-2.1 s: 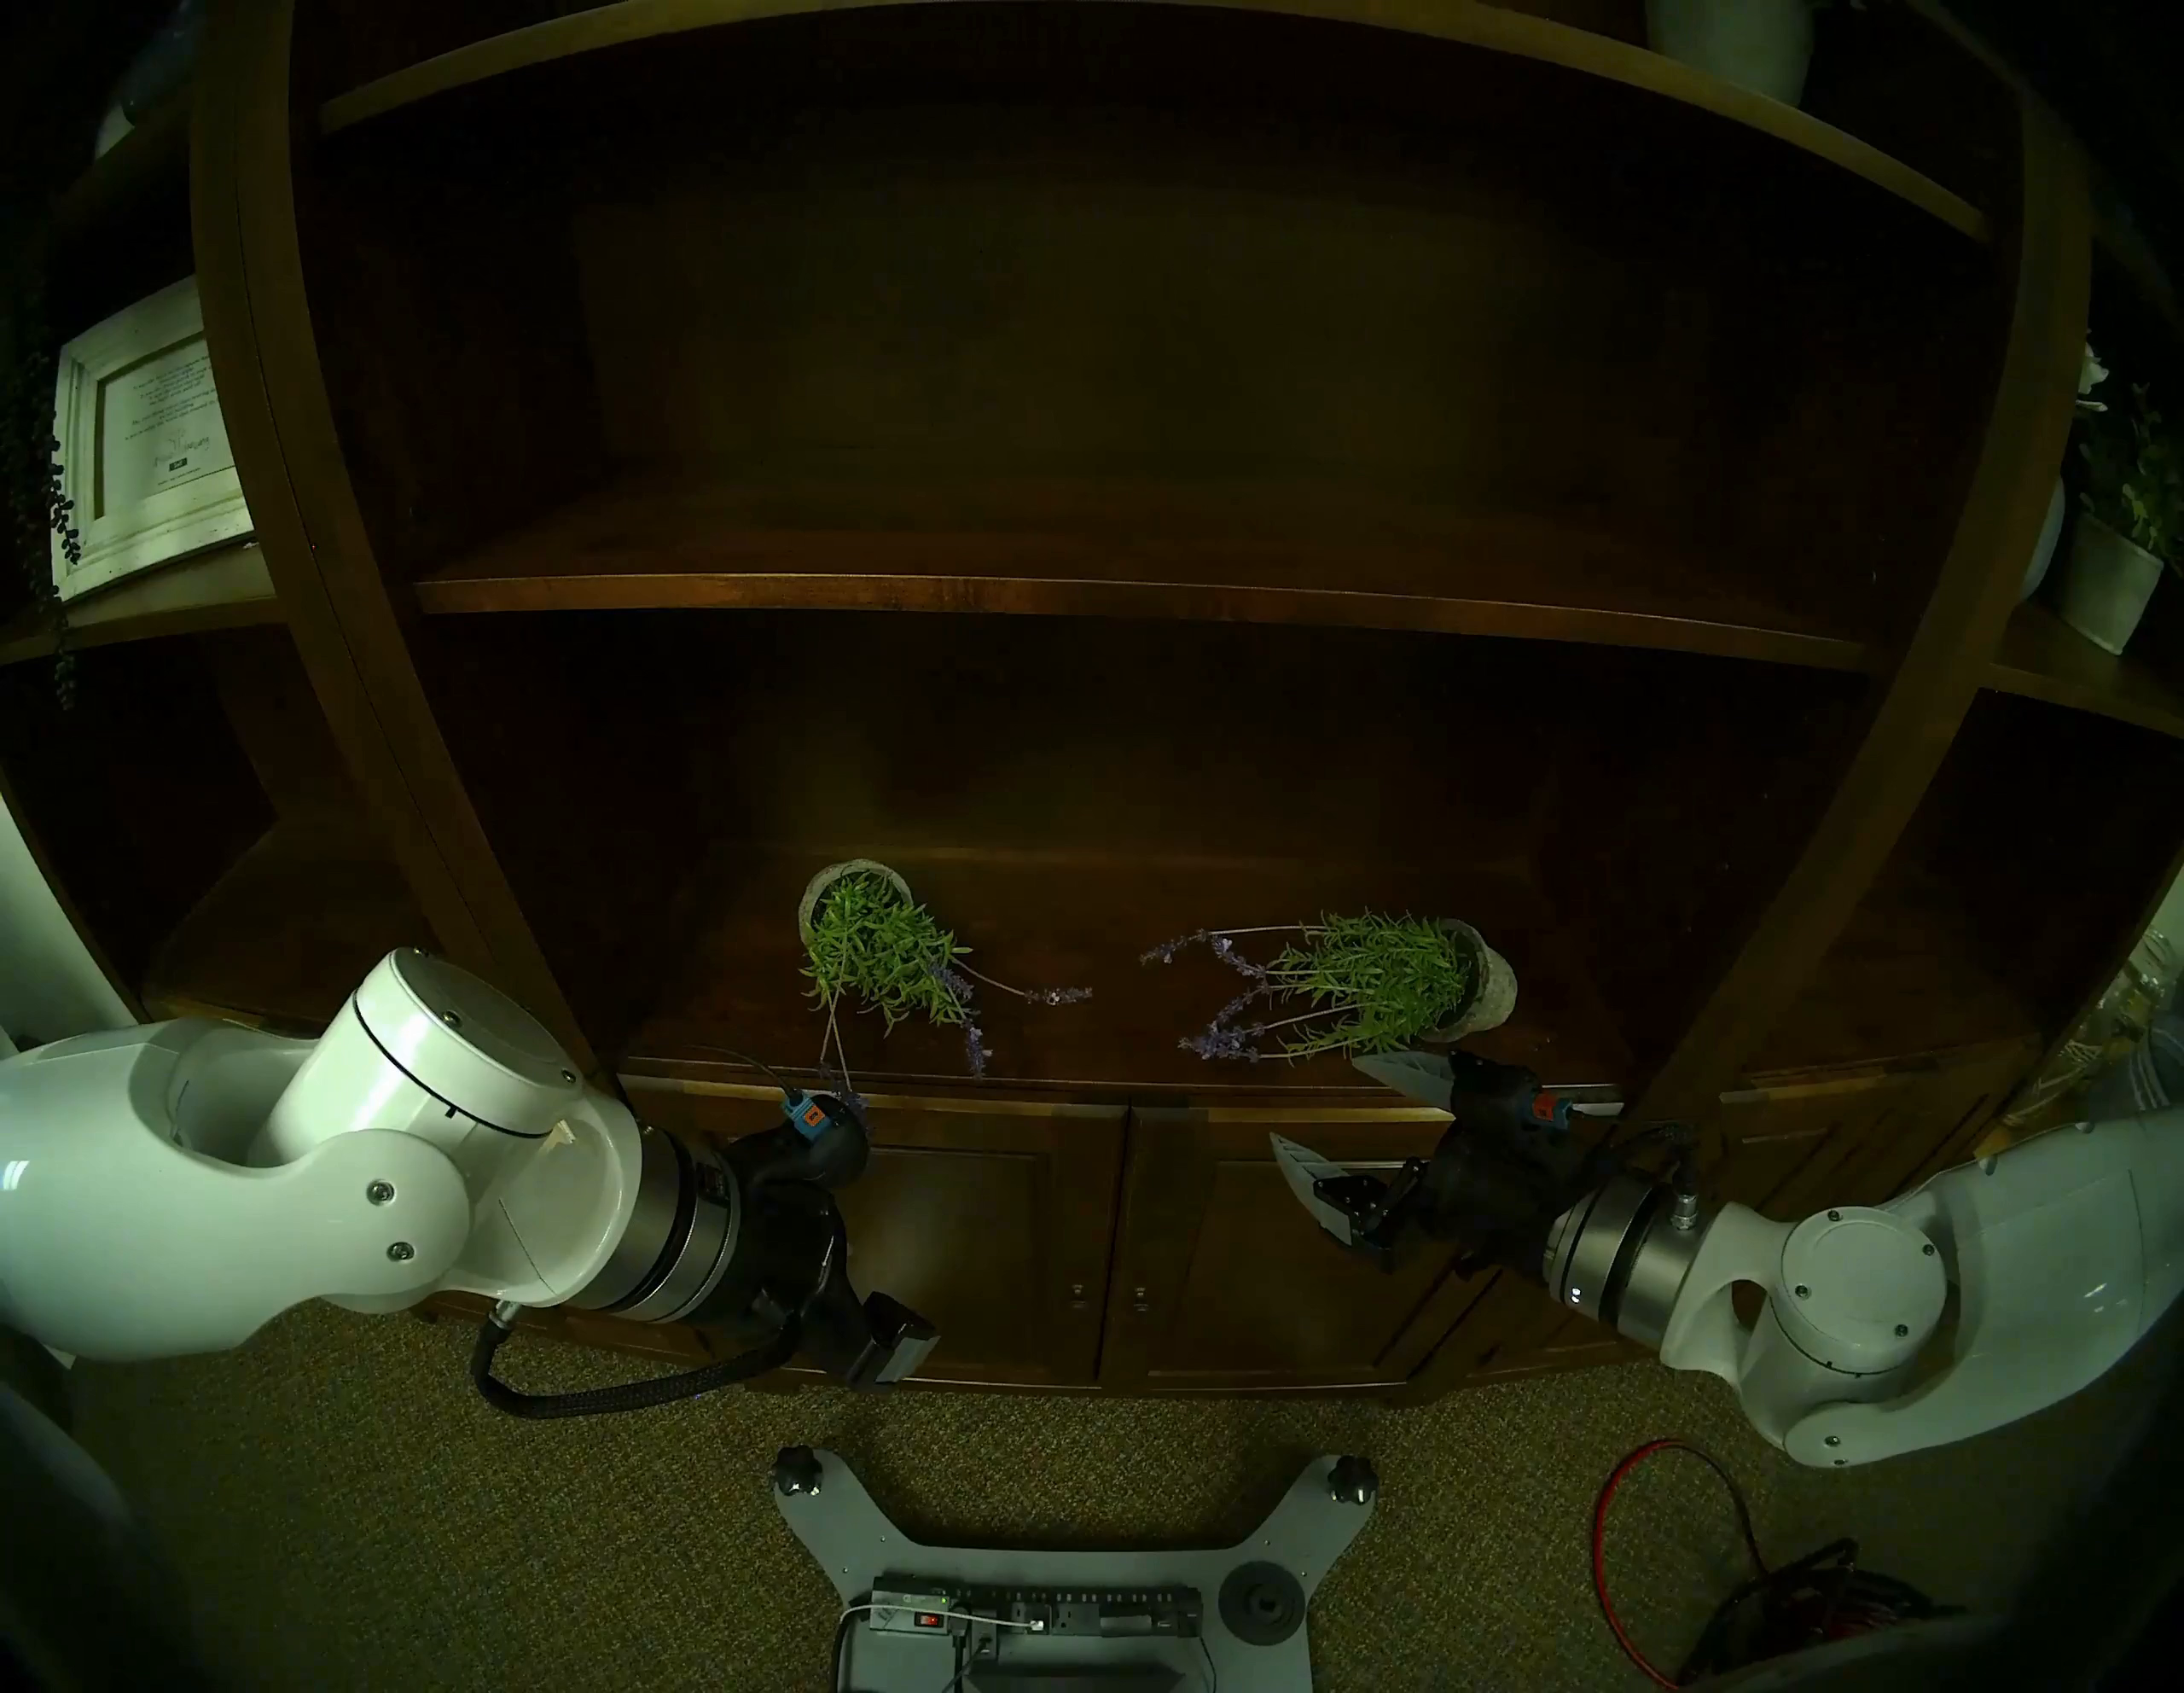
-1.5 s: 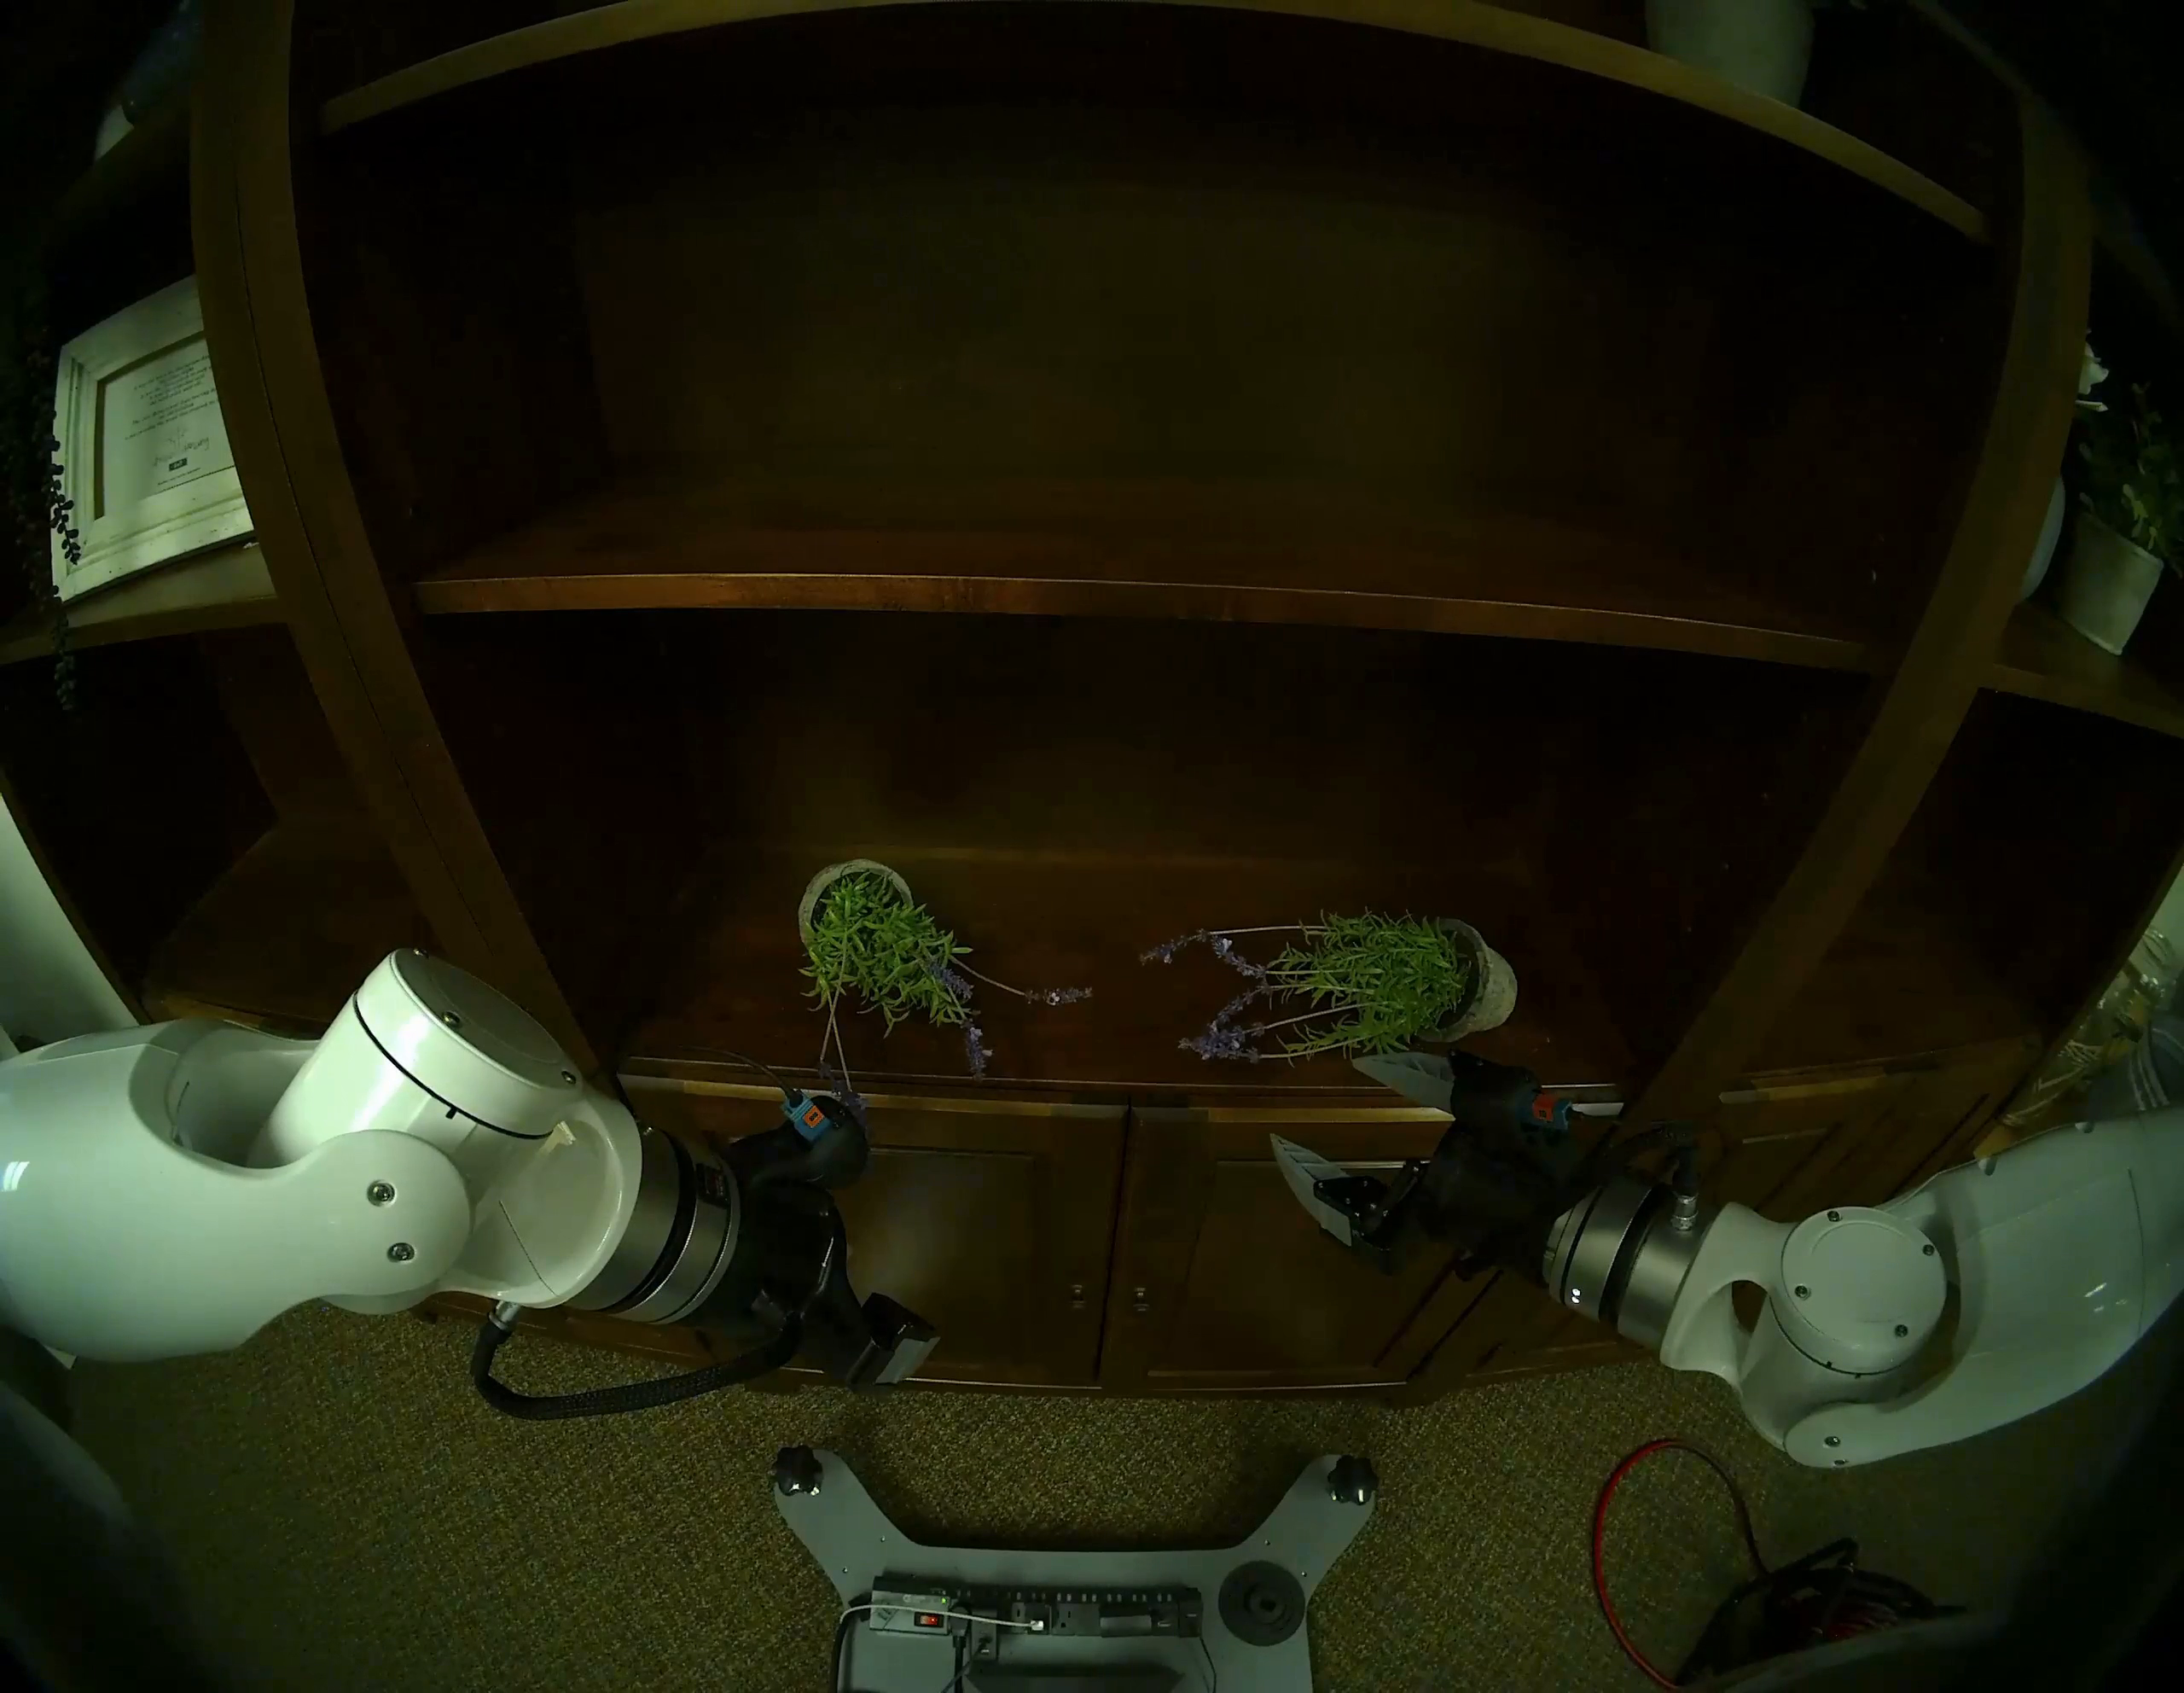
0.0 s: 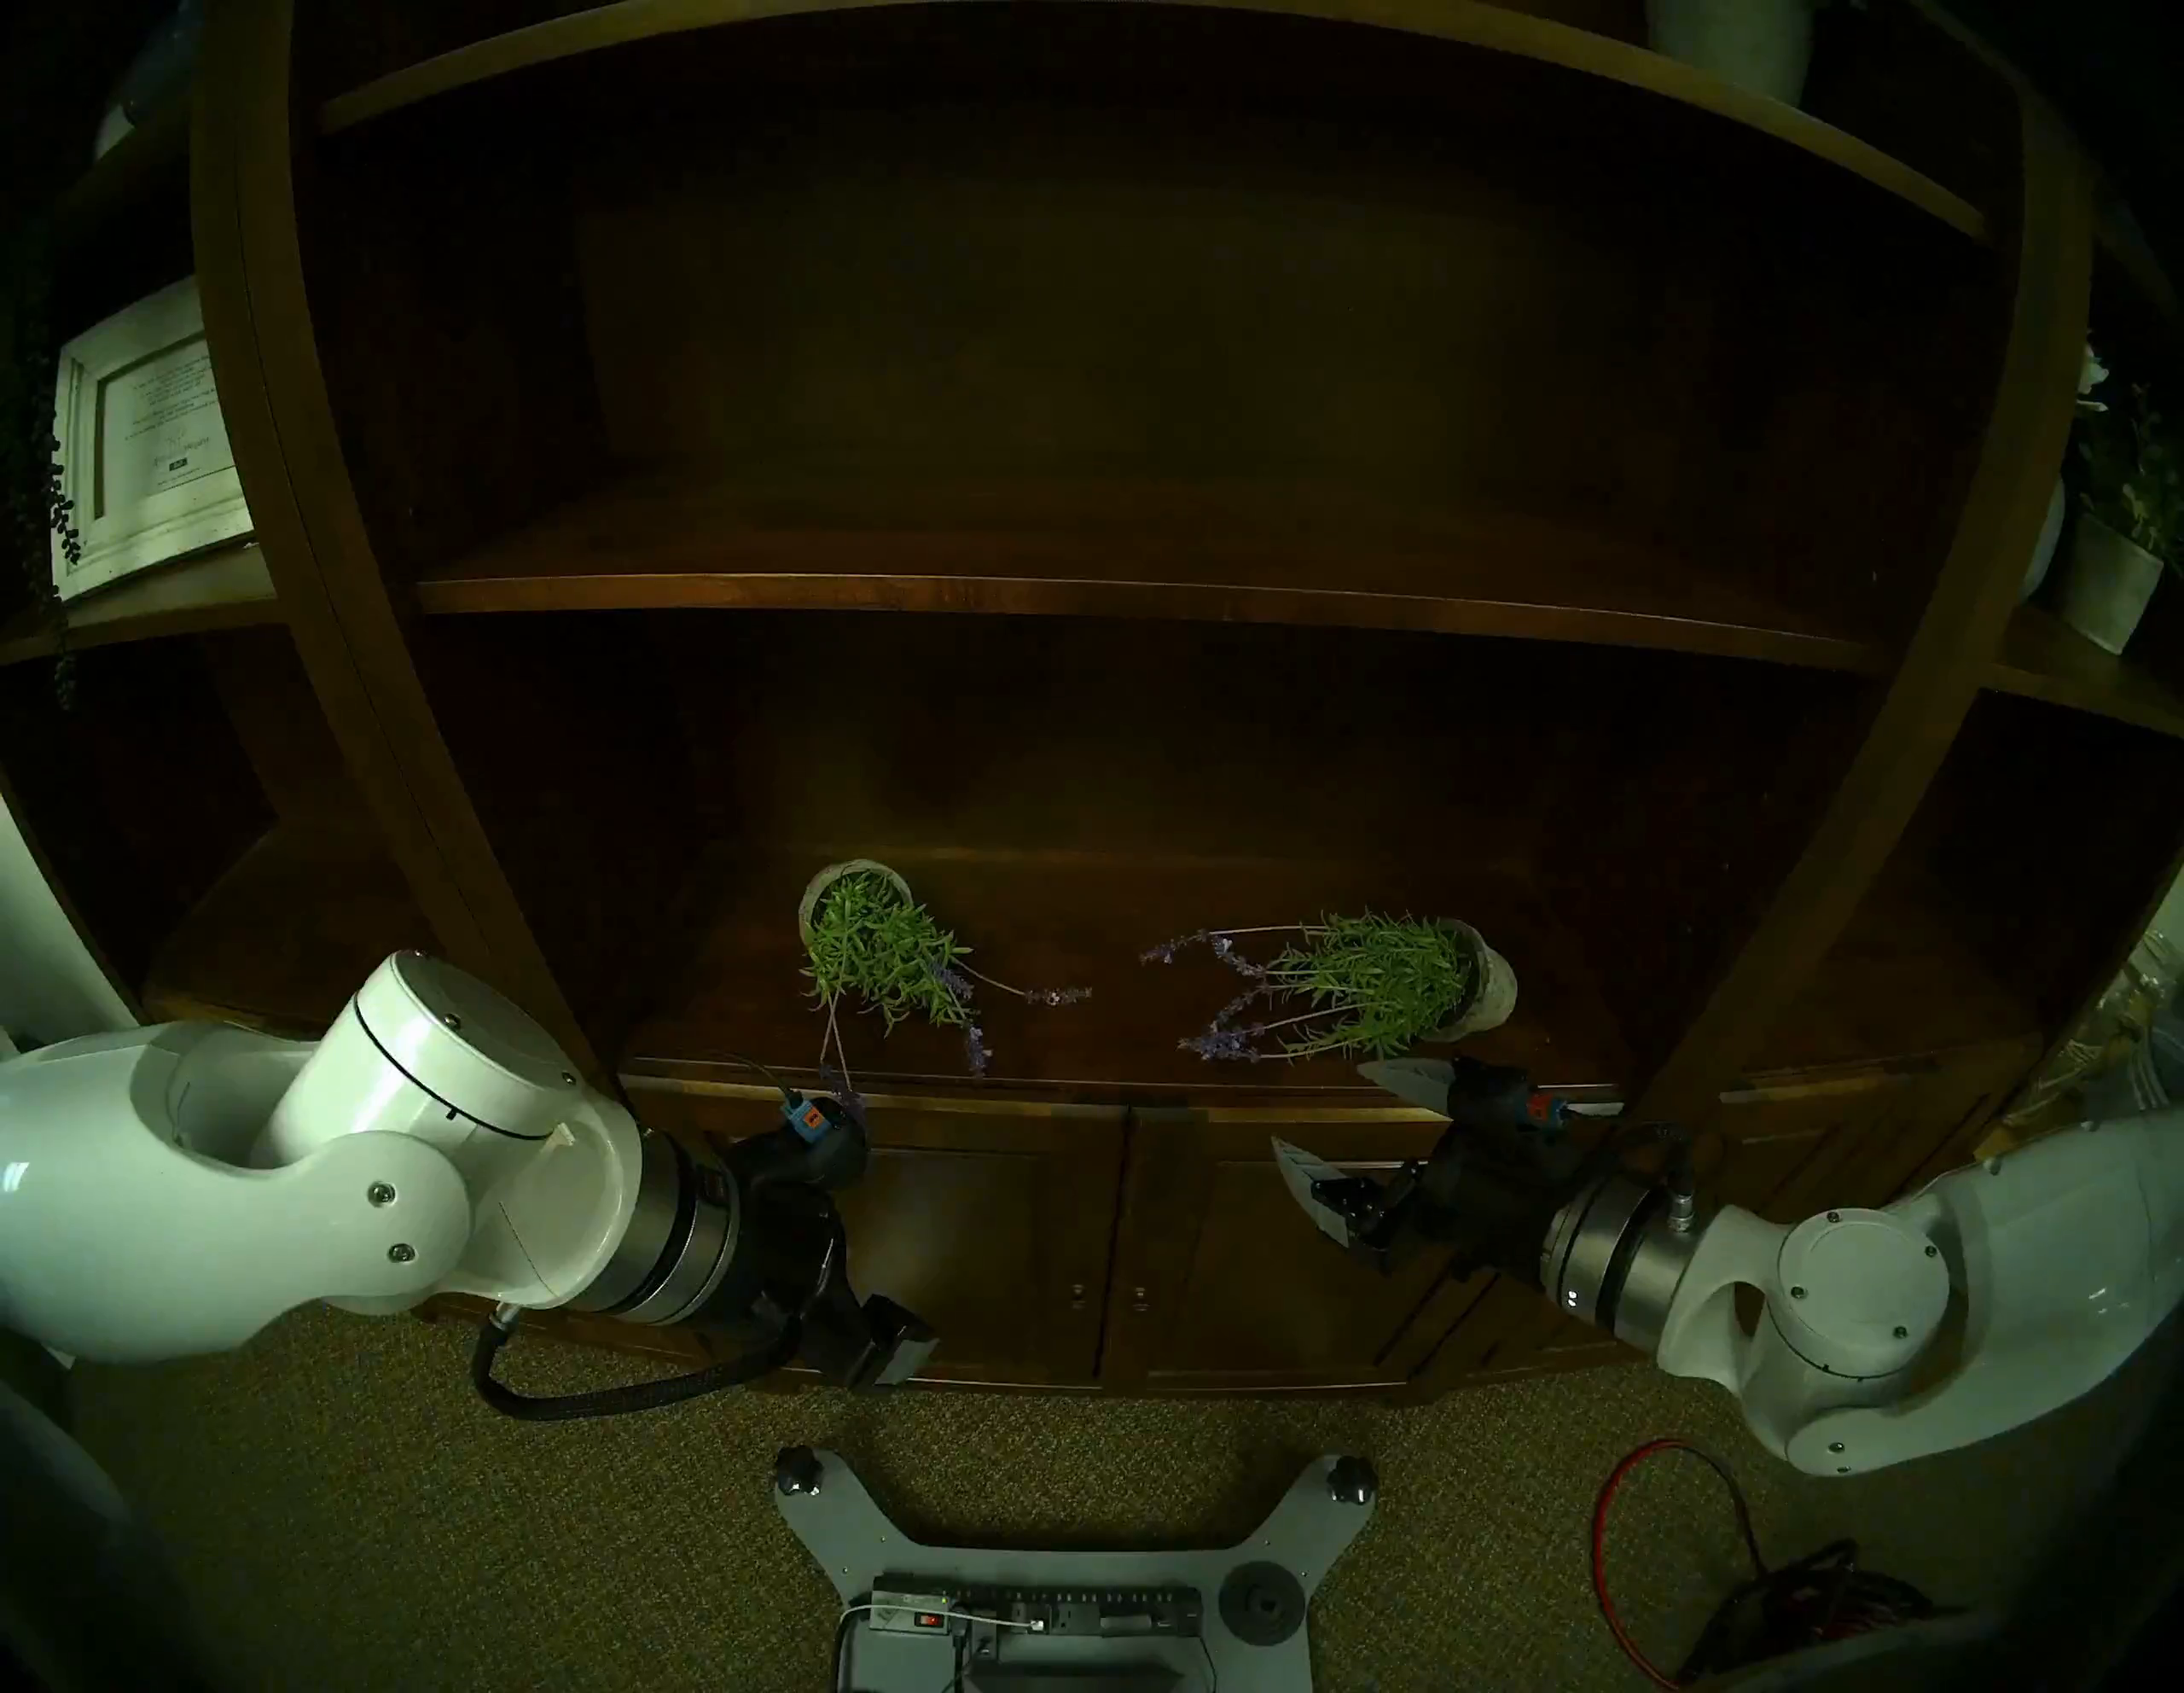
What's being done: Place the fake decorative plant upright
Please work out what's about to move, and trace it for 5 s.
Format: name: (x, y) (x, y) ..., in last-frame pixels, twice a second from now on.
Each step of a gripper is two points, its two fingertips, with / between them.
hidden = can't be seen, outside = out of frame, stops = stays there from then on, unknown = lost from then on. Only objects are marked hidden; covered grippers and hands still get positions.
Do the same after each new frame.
robot's right gripper: (1402, 1100)/(1322, 1173) (1424, 1117)/(1338, 1187) (1486, 1099)/(1397, 1164) (1575, 1093)/(1486, 1158) (1596, 1081)/(1509, 1144) (1576, 1035)/(1484, 1069) (1571, 1048)/(1480, 1072) (1567, 1045)/(1474, 1066) (1576, 1041)/(1483, 1063) (1559, 1043)/(1468, 1065) (1551, 1044)/(1459, 1061)

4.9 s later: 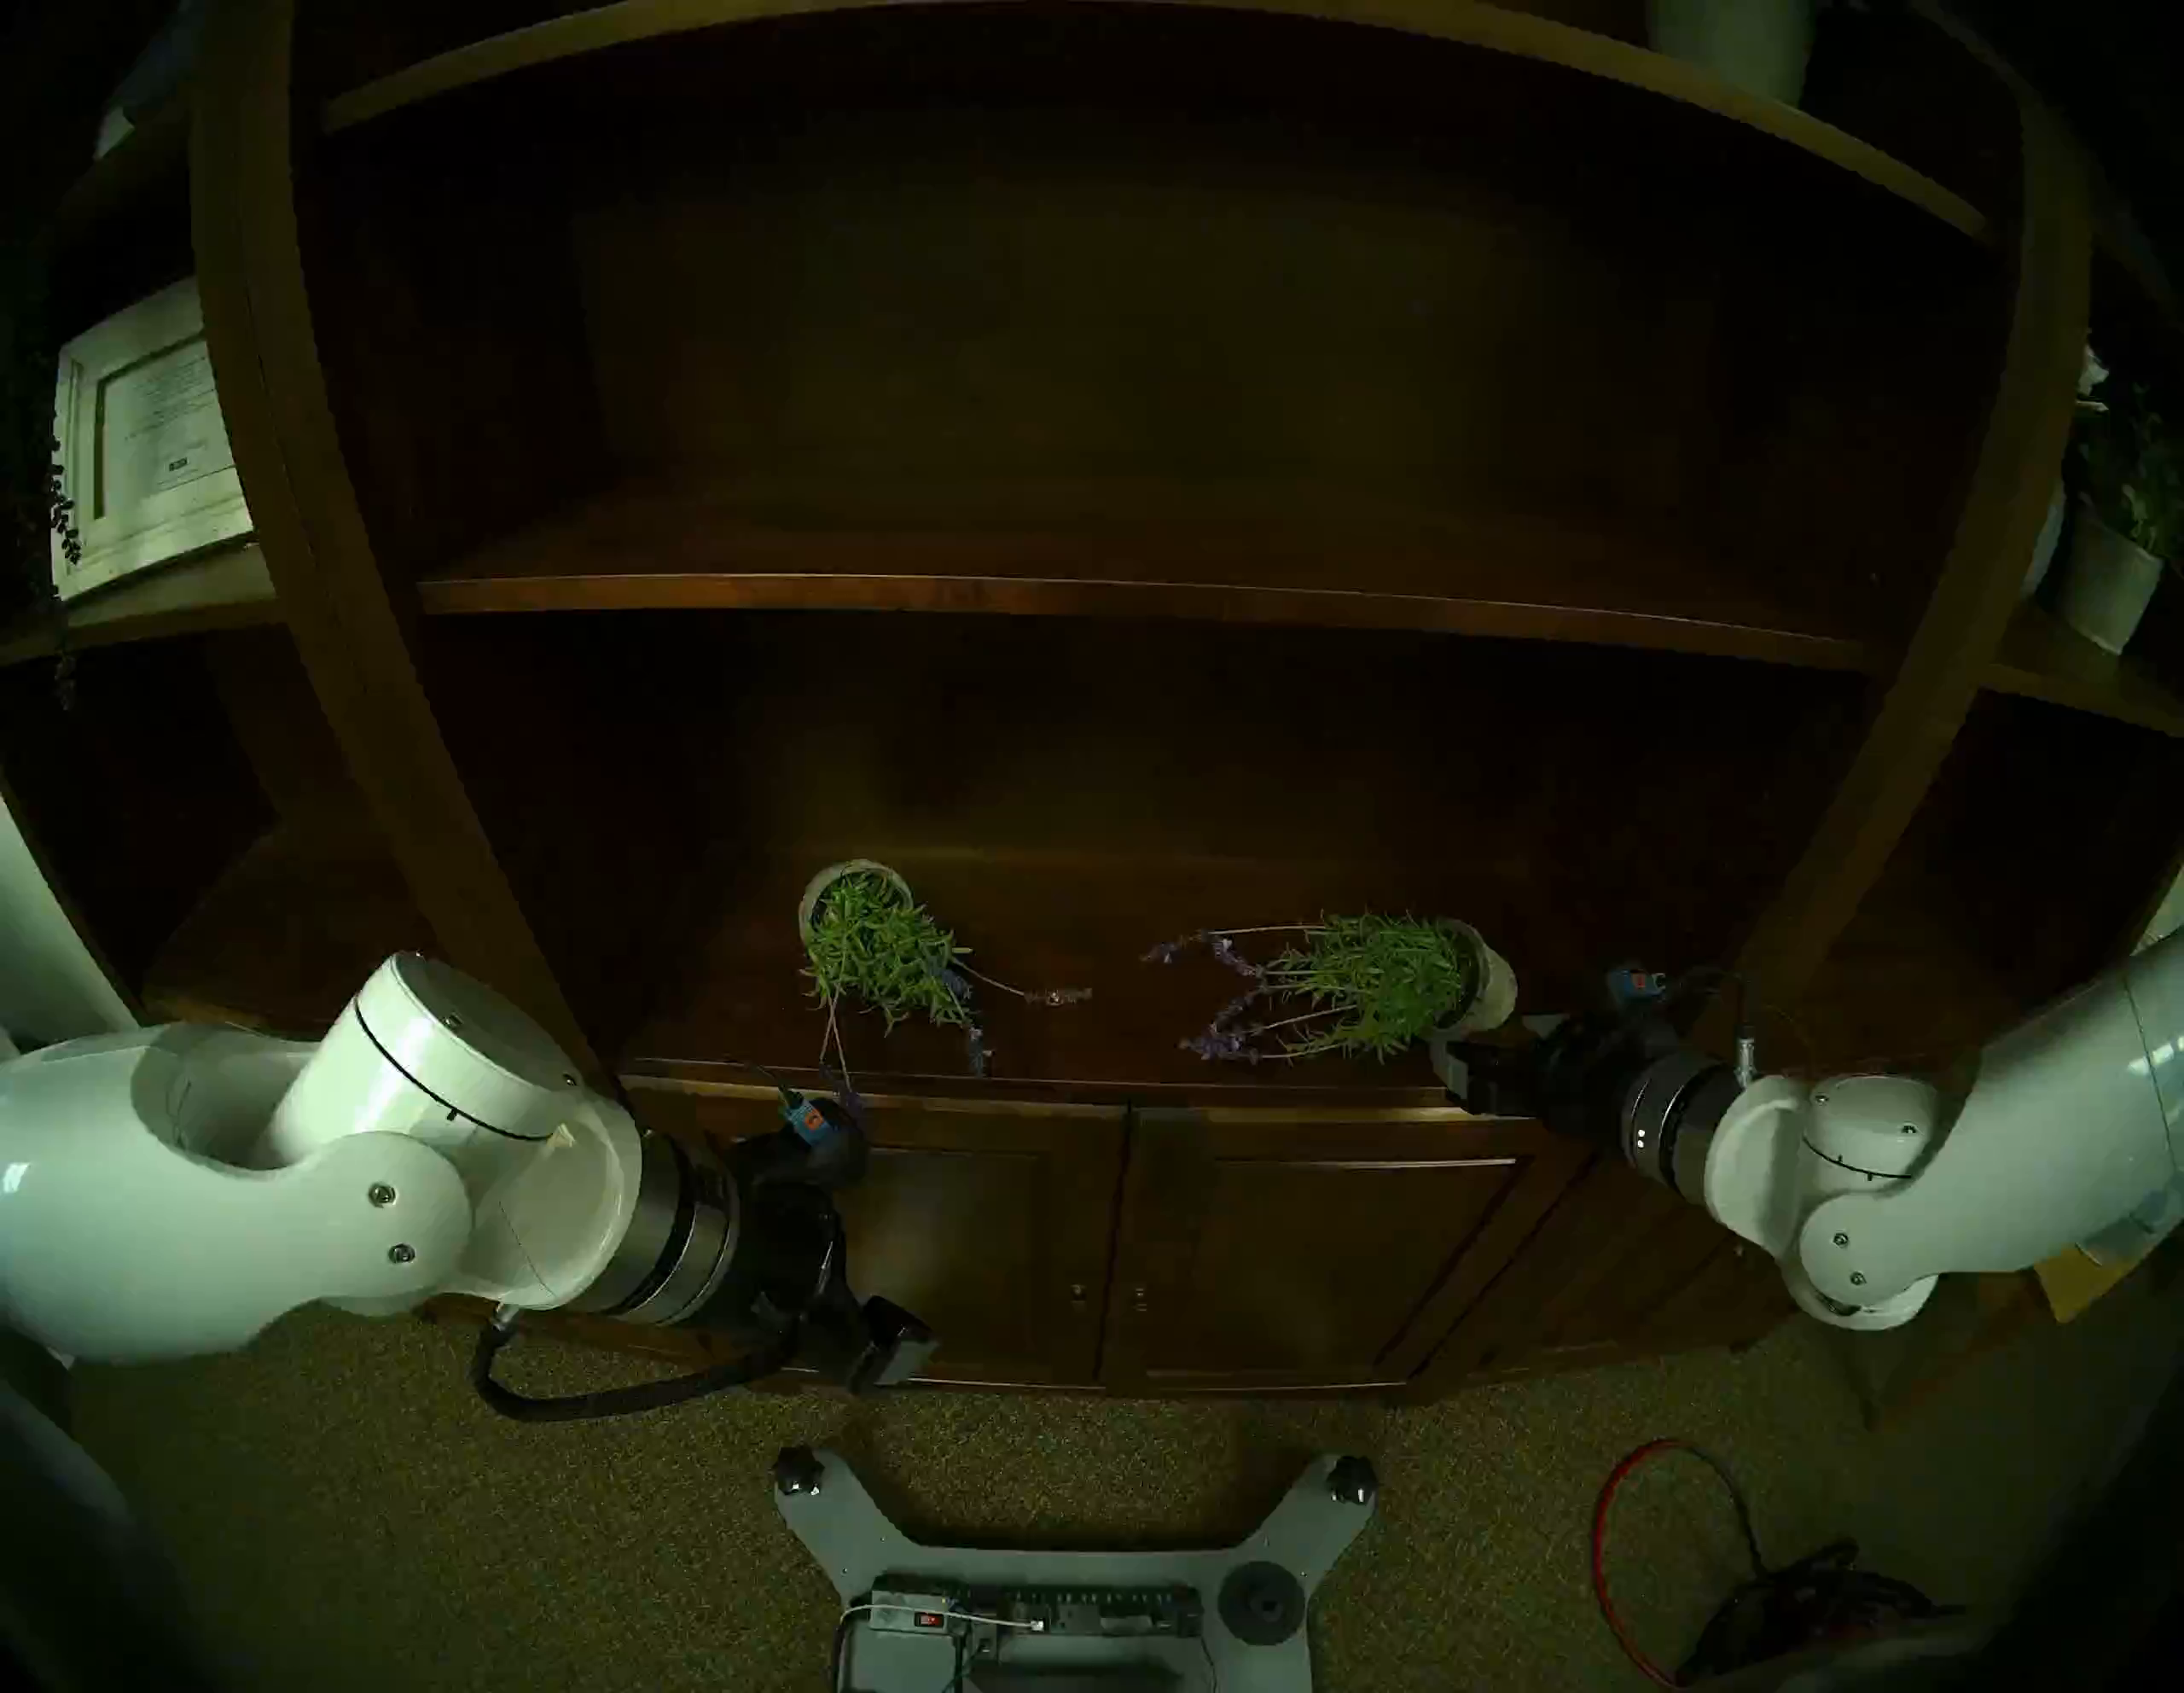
potted artificial lavender plant: (1375, 983) (1375, 983) (1375, 983) (1370, 981) (1366, 972) (1362, 959) (1358, 939) stops
robot's right gripper: (1553, 1044)/(1461, 1062) (1541, 1042)/(1450, 1056) (1522, 1034)/(1433, 1046) (1510, 1034)/(1421, 1044) (1500, 1029)/(1411, 1039) (1491, 1022)/(1401, 1032) (1485, 1002)/(1395, 1012) (1491, 1007)/(1399, 1015) (1453, 1013)/(1426, 1016) (1426, 1025)/(1424, 1025) (1439, 1026)/(1436, 1026)

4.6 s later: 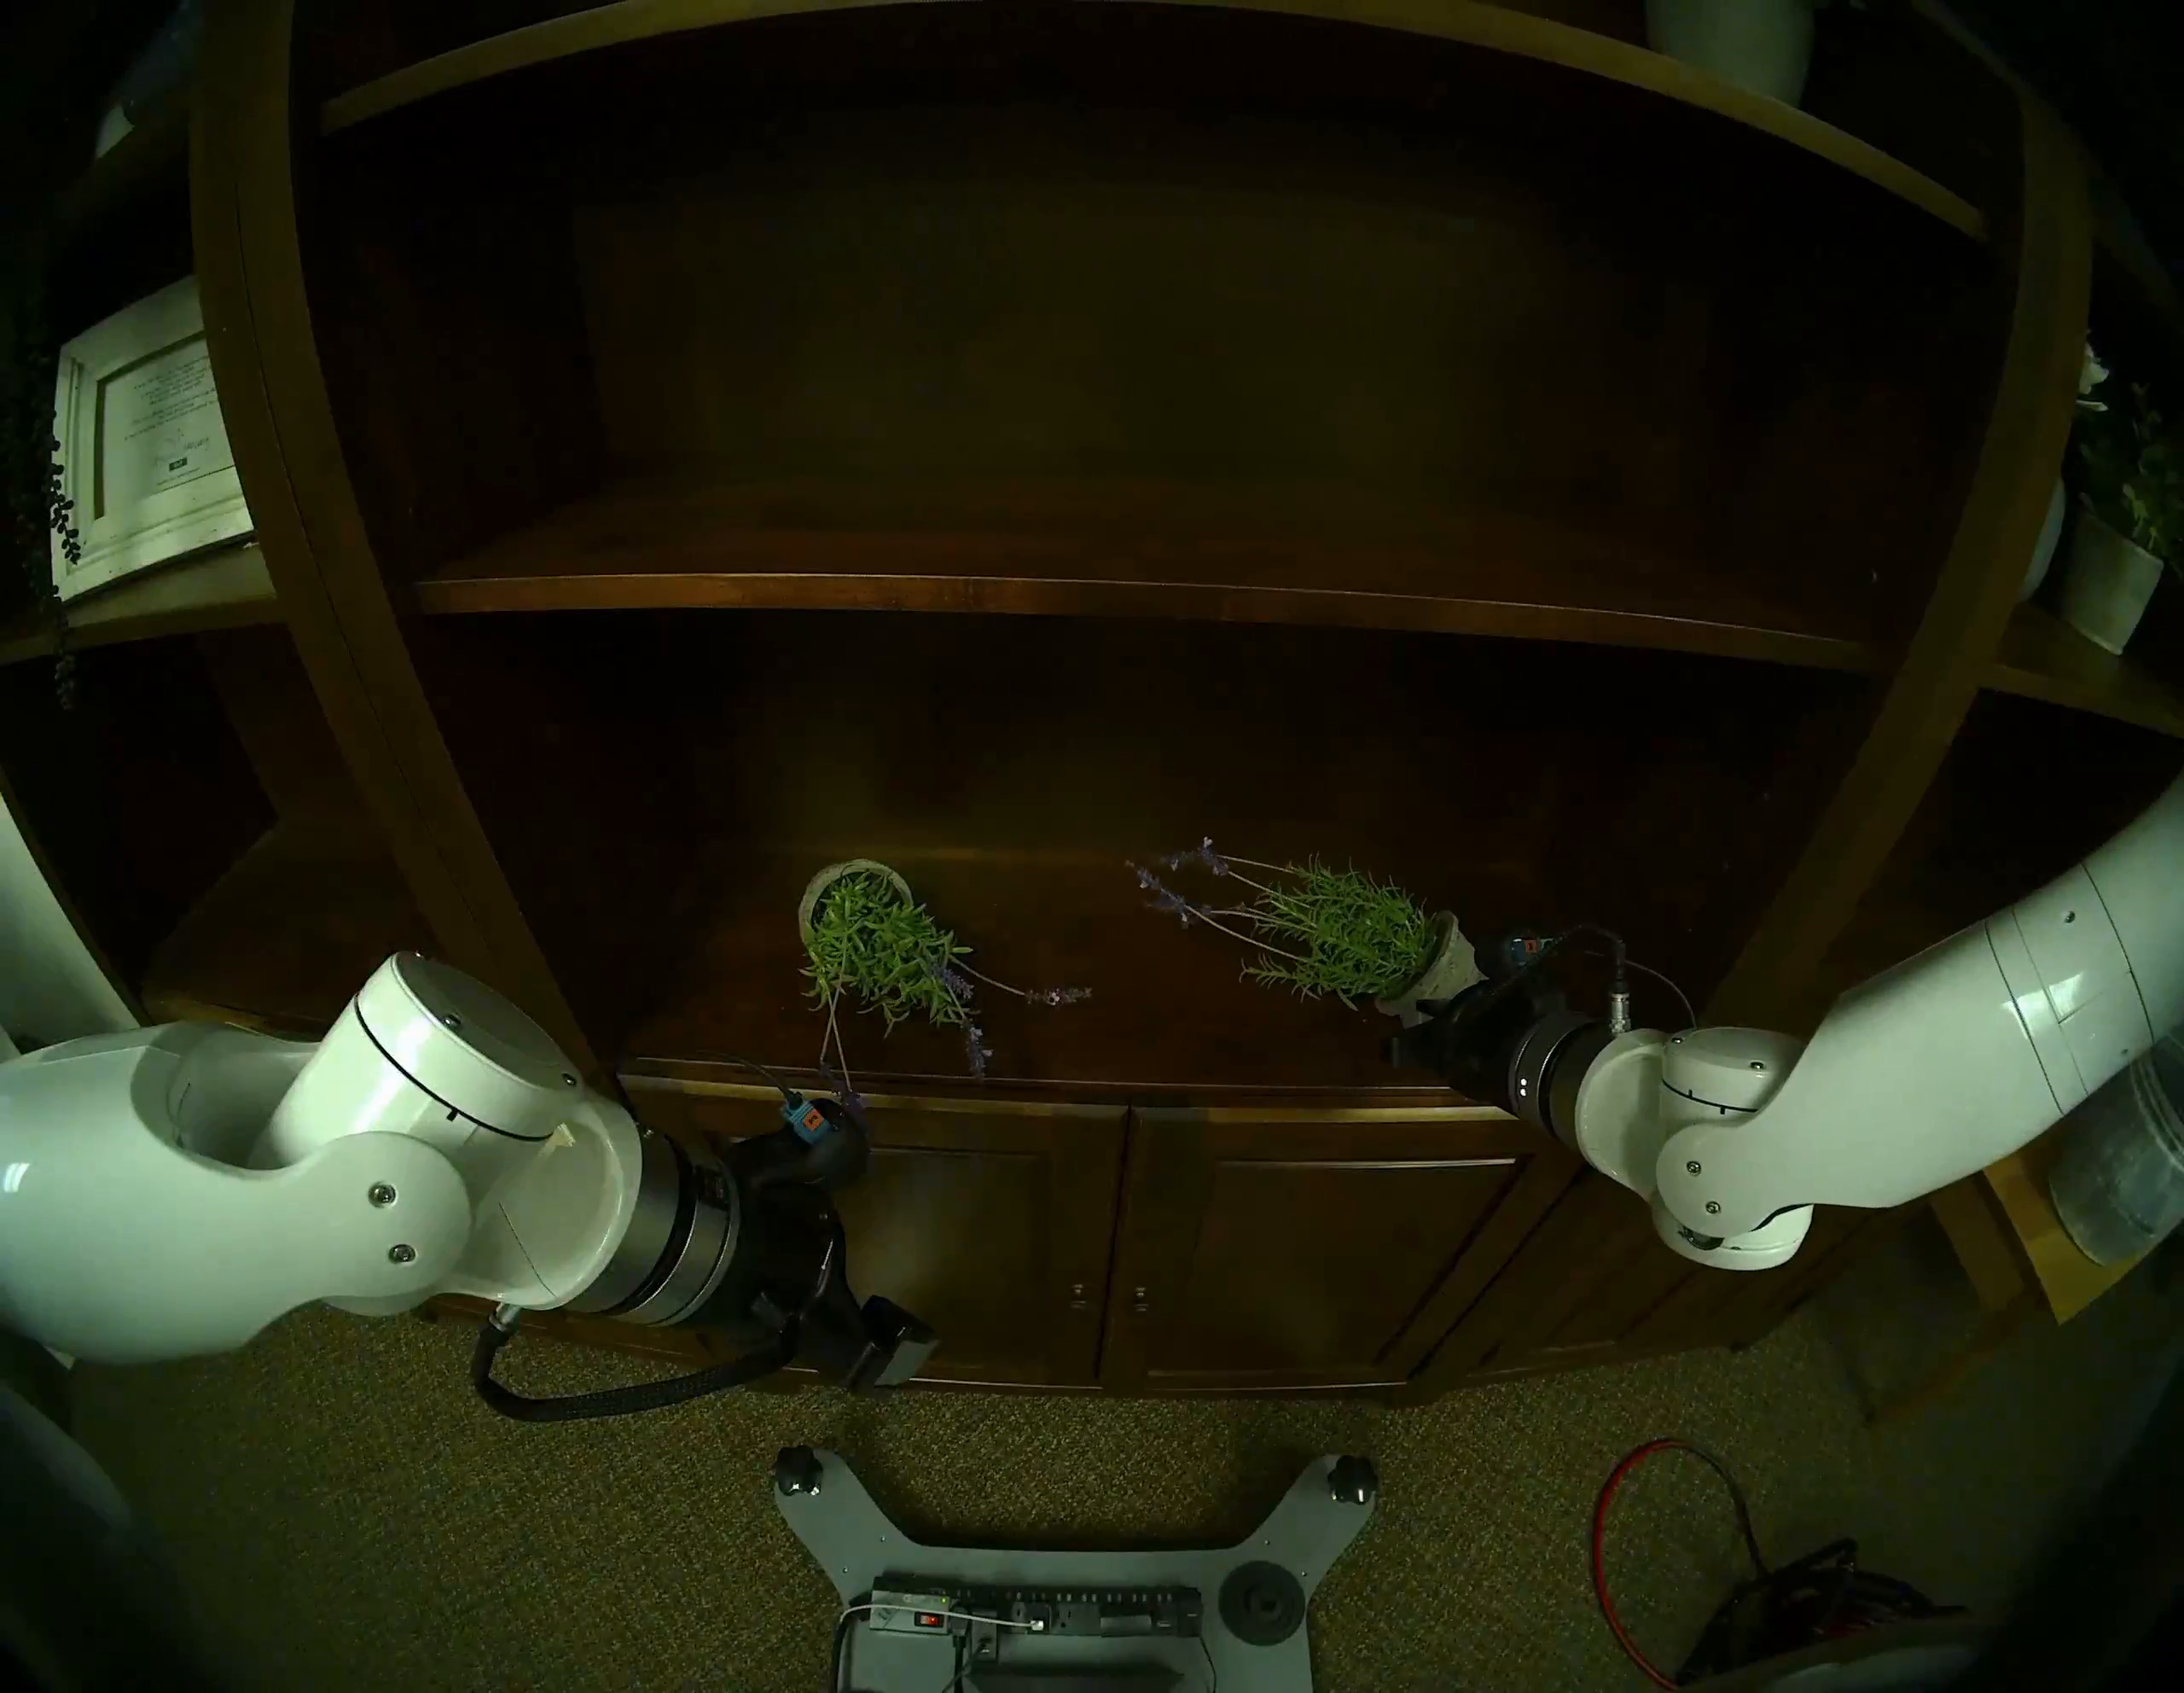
robot's right gripper: (1426, 1026)/(1423, 1026) (1441, 1022)/(1438, 1022) (1445, 1015)/(1443, 1015) (1505, 1050)/(1441, 1057) (1535, 1028)/(1437, 1039) (1537, 994)/(1440, 1000) (1517, 1008)/(1423, 1012) (1514, 1018)/(1420, 1021) (1494, 1020)/(1402, 1023) stops

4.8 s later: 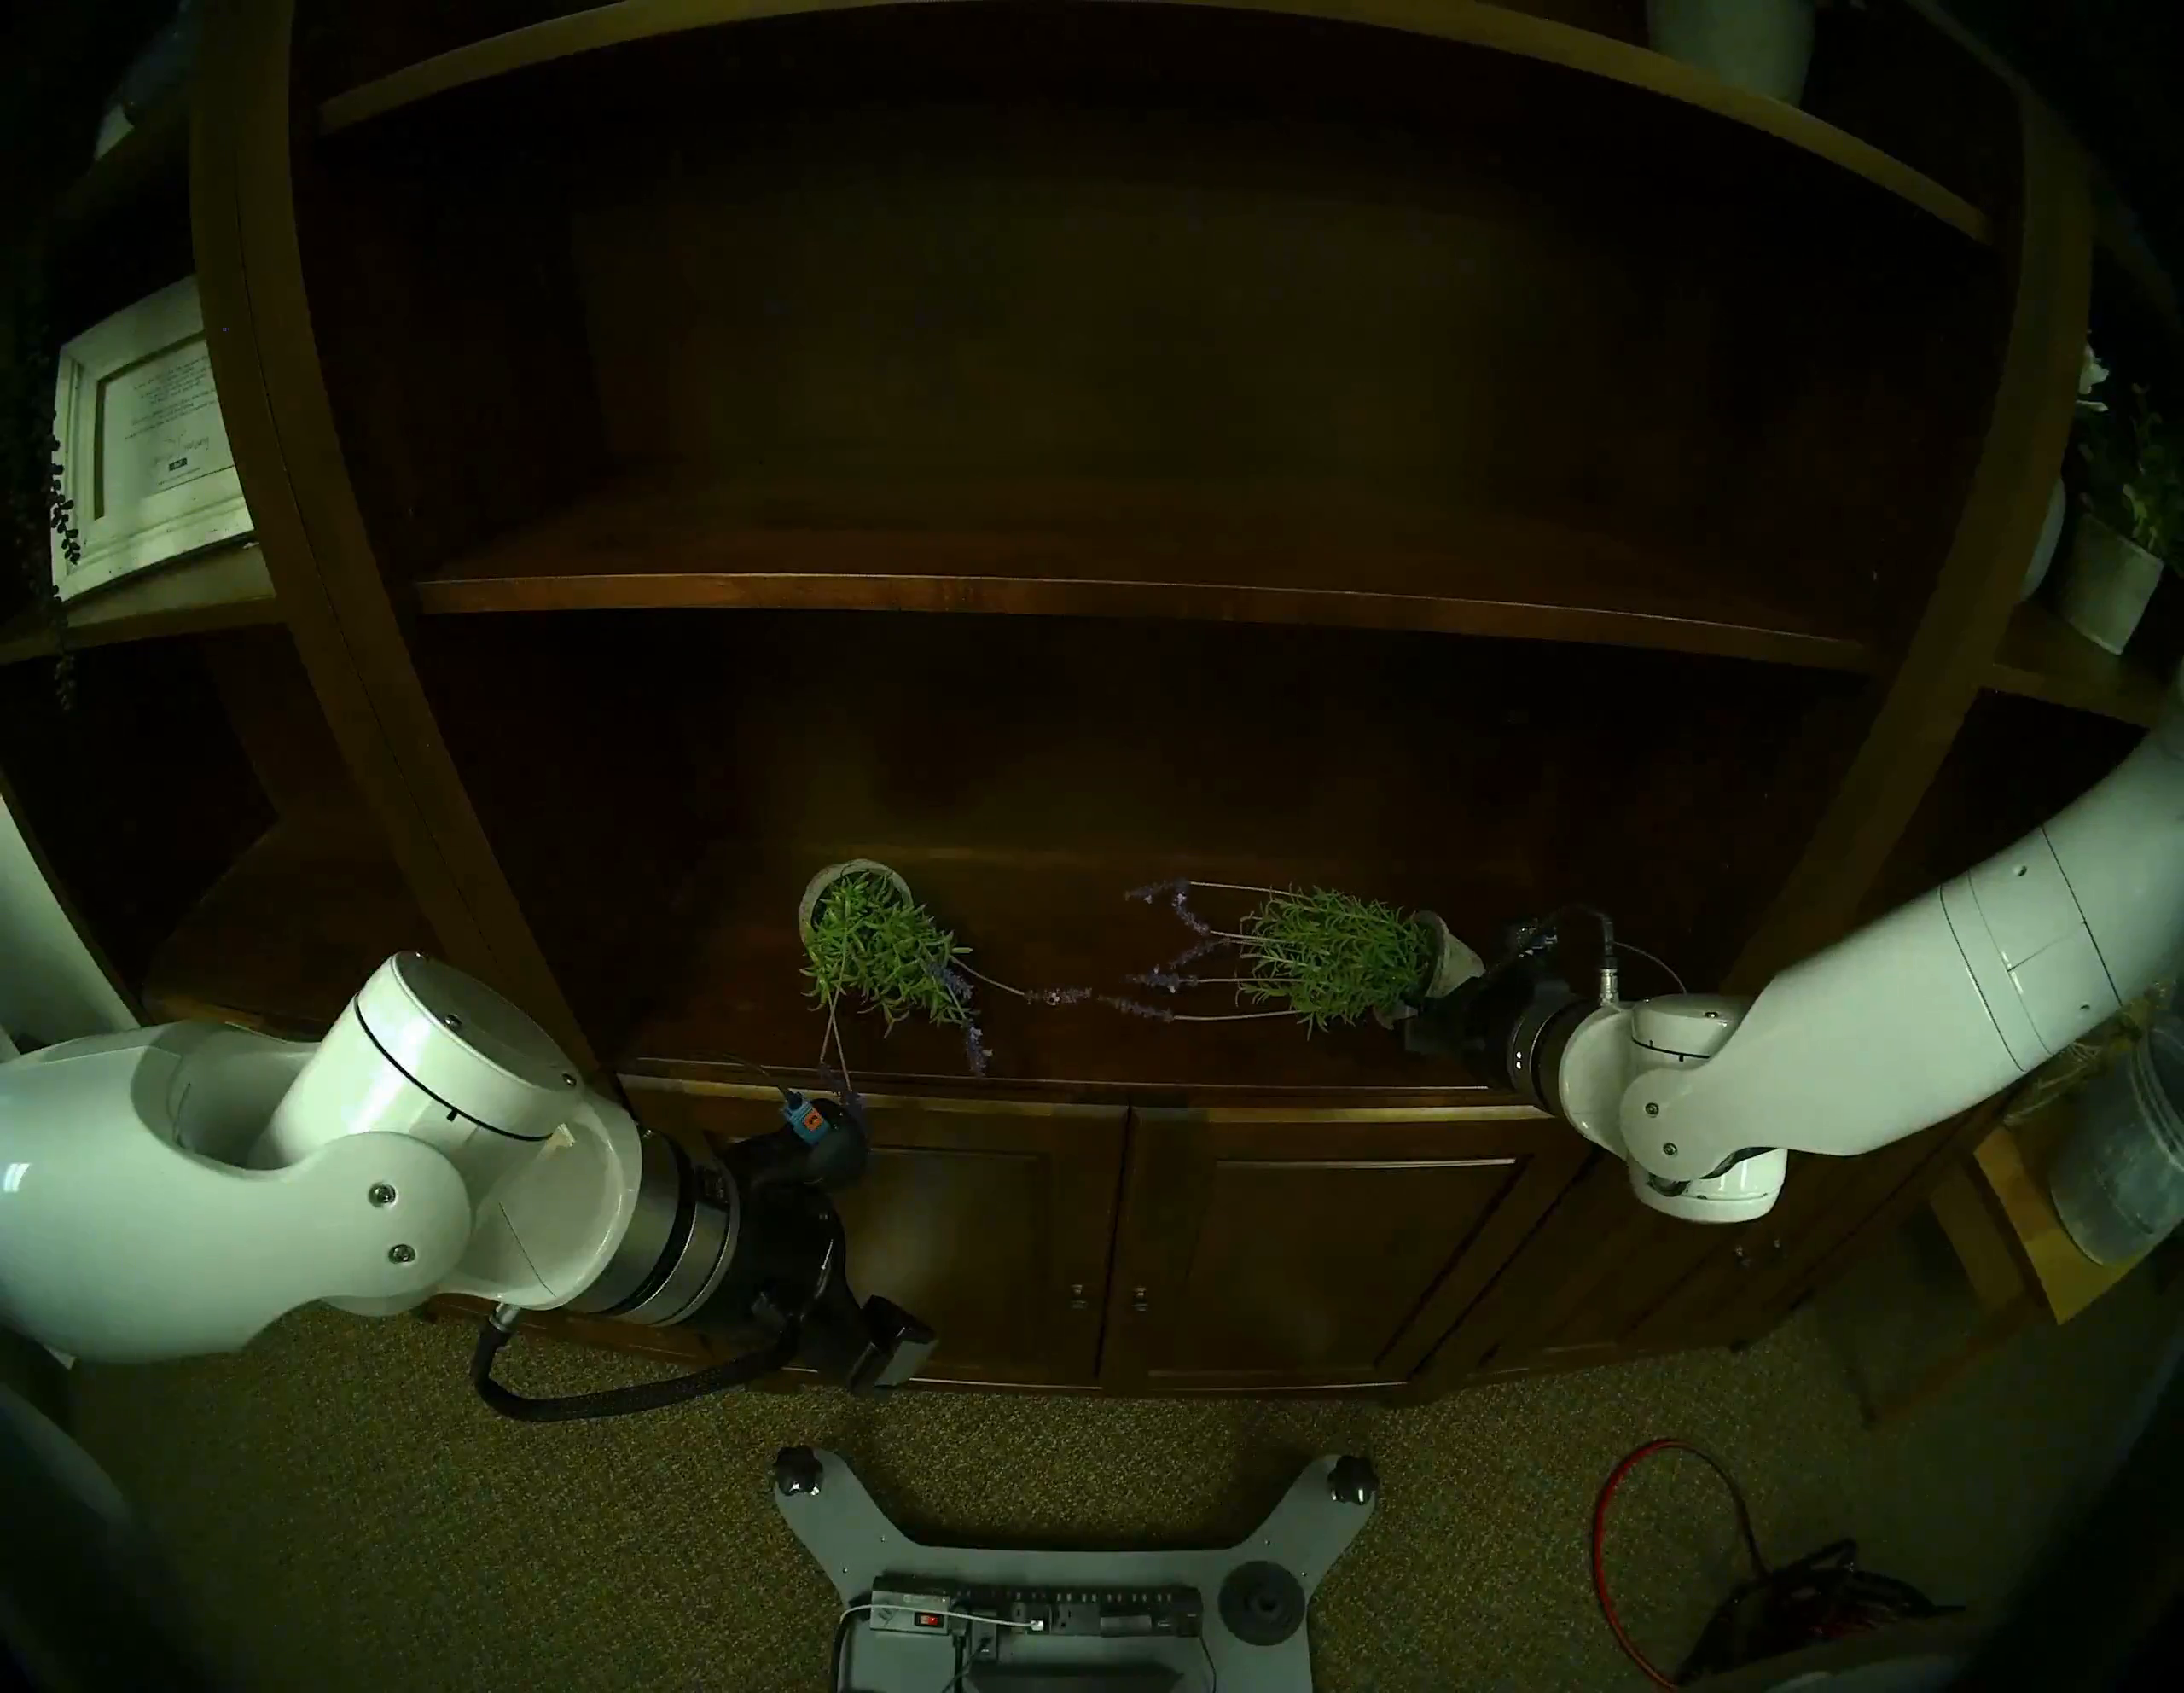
potted artificial lavender plant: (1338, 959) (1347, 953) (1356, 948) (1365, 942) (1367, 927) (1368, 911) (1360, 903) (1349, 897) (1338, 891) (1345, 898) (1352, 905)
robot's right gripper: (1479, 1023)/(1419, 1025) (1484, 1028)/(1430, 1024) (1498, 1023)/(1450, 1013) (1500, 1017)/(1456, 1003) (1496, 1009)/(1456, 992) (1491, 1005)/(1455, 982) (1470, 995)/(1435, 971) (1452, 994)/(1416, 970) (1451, 995)/(1416, 970) (1472, 1011)/(1439, 987) (1486, 1012)/(1455, 988)

